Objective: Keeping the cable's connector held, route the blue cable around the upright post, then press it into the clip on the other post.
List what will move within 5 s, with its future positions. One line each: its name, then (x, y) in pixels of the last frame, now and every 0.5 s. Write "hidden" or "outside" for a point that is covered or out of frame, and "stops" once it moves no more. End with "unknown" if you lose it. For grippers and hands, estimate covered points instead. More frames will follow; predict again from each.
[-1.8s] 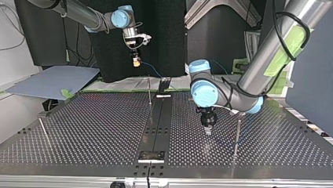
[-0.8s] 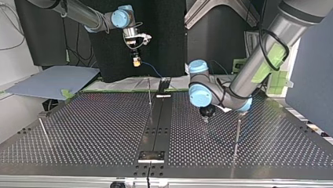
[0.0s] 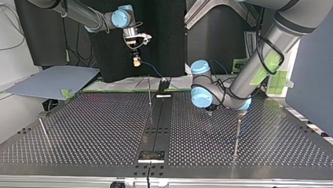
blue cable: (205, 108) (205, 107) (205, 106) (205, 105) (205, 103) (205, 101) (205, 100) (205, 98) (205, 96) stops
robot's left gripper: (212, 111) (210, 108) (213, 102) (204, 97) (197, 93) (195, 90) (190, 90) (180, 88) (174, 84) (169, 78) (164, 74)

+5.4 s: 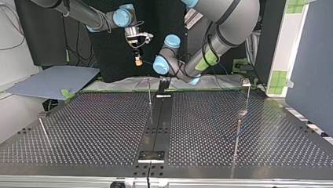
blue cable: (205, 94) (205, 94) (205, 94) (204, 94) (202, 94) (201, 94) (200, 94) (198, 94) (197, 94) stops
robot's left gripper: (163, 76) (164, 77) (163, 78) (160, 81) (160, 83) (160, 81) (161, 83) (160, 85) stops
robot's right gripper: (139, 61) (139, 61) (138, 62) (133, 64) (128, 67) (126, 68) (124, 69) (121, 71) (120, 72) (117, 74) (115, 76)

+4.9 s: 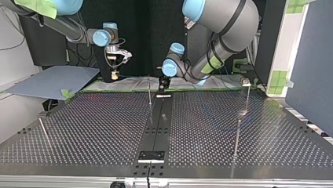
robot's left gripper: (161, 86) (161, 88) (160, 92) (163, 95) (165, 98) (163, 98) (162, 95) (162, 92) (159, 86) (157, 82) (155, 82)
robot's right gripper: (115, 75) (111, 77) (109, 80) (108, 87) (108, 89) stops

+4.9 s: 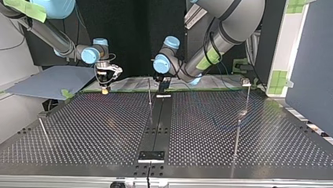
robot's left gripper: (156, 82) (154, 80) (154, 80) (152, 79) (153, 78) (163, 73) (169, 66) (175, 59) (177, 58) (183, 54) (187, 56)

